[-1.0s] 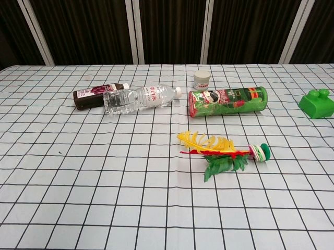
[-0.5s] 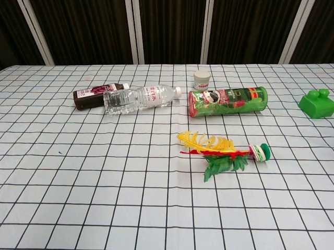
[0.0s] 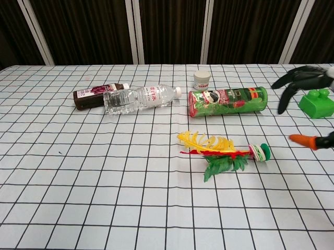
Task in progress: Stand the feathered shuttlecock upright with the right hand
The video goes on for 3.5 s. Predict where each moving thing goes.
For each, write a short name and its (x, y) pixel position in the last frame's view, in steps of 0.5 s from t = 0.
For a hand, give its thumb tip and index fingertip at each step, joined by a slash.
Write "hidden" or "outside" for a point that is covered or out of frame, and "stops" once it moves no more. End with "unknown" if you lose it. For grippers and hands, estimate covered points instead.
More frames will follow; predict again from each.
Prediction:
colorful feathered shuttlecock: (226, 154) (226, 154) (226, 154) (226, 154) (227, 149) (250, 123) (301, 112) (300, 113)
five-fingered robot hand with orange thumb: (290, 137)/(280, 113) (218, 161)/(211, 140) (195, 159)/(191, 144) (193, 156)/(193, 151) (199, 142)/(199, 139) (249, 95)/(251, 85) outside outside

